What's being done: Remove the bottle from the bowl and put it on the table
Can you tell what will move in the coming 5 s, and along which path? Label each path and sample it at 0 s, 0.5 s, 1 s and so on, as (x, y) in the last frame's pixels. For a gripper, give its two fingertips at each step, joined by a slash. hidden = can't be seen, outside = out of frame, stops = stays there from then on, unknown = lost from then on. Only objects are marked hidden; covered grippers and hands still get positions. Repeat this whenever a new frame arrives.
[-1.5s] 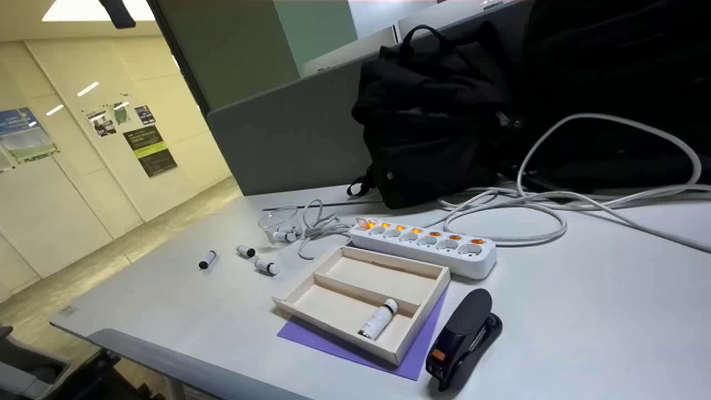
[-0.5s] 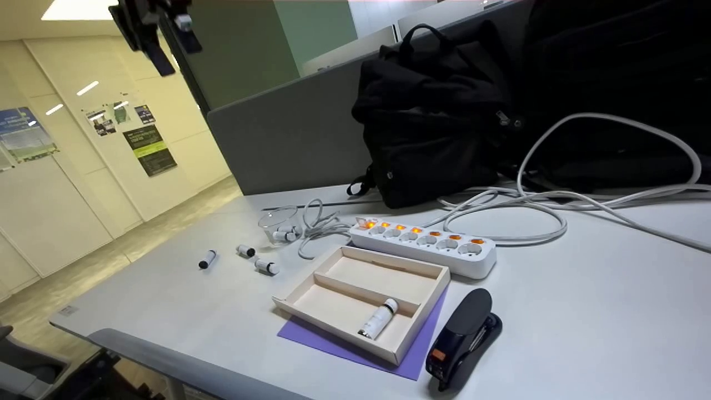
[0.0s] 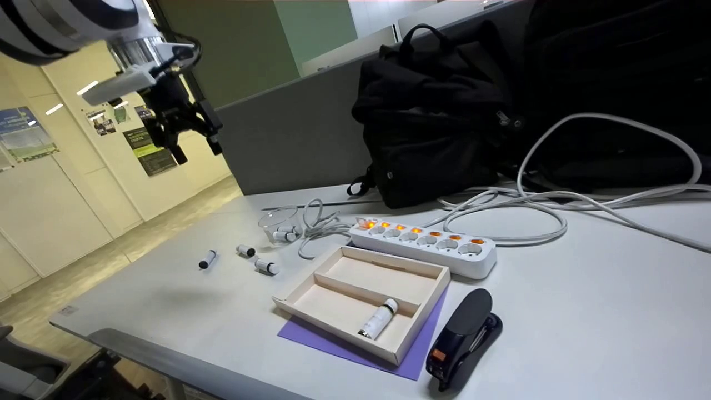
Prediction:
gripper: (218, 152)/(186, 161) (251, 167)/(221, 179) (249, 167)/(219, 179) (267, 157)/(237, 176) (280, 145)/(251, 165) (282, 153)/(255, 173) (289, 186)/(267, 202) (287, 210)/(272, 220) (280, 222)/(277, 224) (286, 236)/(285, 236) (293, 237)/(293, 237)

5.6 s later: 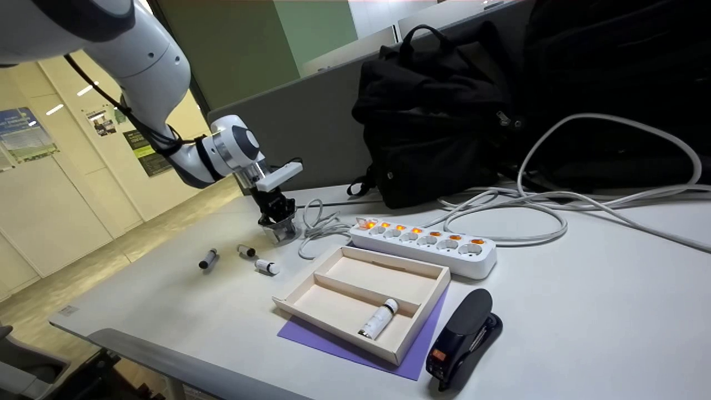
gripper: (292, 236)/(292, 236) (300, 233)/(296, 236) (302, 231)/(300, 232) (305, 229)/(298, 233) (303, 228)/(287, 237) (296, 225)/(279, 235) (291, 222)/(275, 232) (286, 221)/(270, 230) (286, 223)/(270, 232) (290, 225)/(272, 233) (292, 225)/(273, 232)

